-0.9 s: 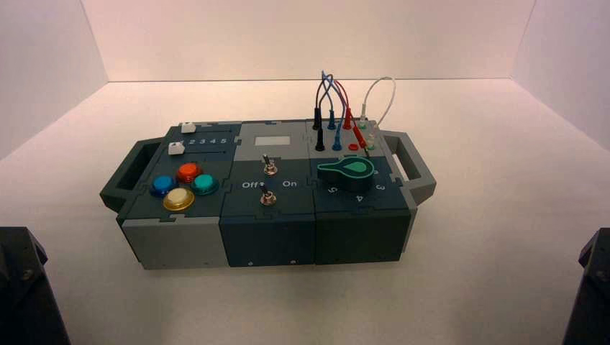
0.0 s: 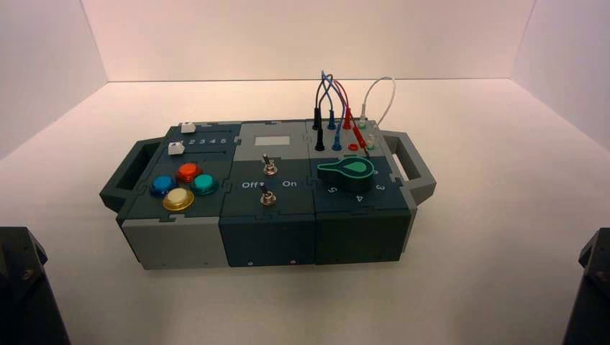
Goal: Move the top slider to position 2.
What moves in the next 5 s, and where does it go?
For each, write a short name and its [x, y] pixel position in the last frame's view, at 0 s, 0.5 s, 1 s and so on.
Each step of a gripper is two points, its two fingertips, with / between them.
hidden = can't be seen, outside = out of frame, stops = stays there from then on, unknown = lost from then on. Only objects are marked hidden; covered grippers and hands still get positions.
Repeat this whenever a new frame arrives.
robot's left gripper: outside outside outside [130, 63]/[130, 63] [162, 106]/[163, 106] [181, 119]/[181, 119] [188, 123]/[188, 123] [196, 123]/[196, 123] [178, 116]/[179, 116] [182, 126]/[182, 126] [185, 126]/[185, 126]
robot's right gripper: outside outside outside [382, 20]/[382, 20] [338, 44]/[339, 44] stops

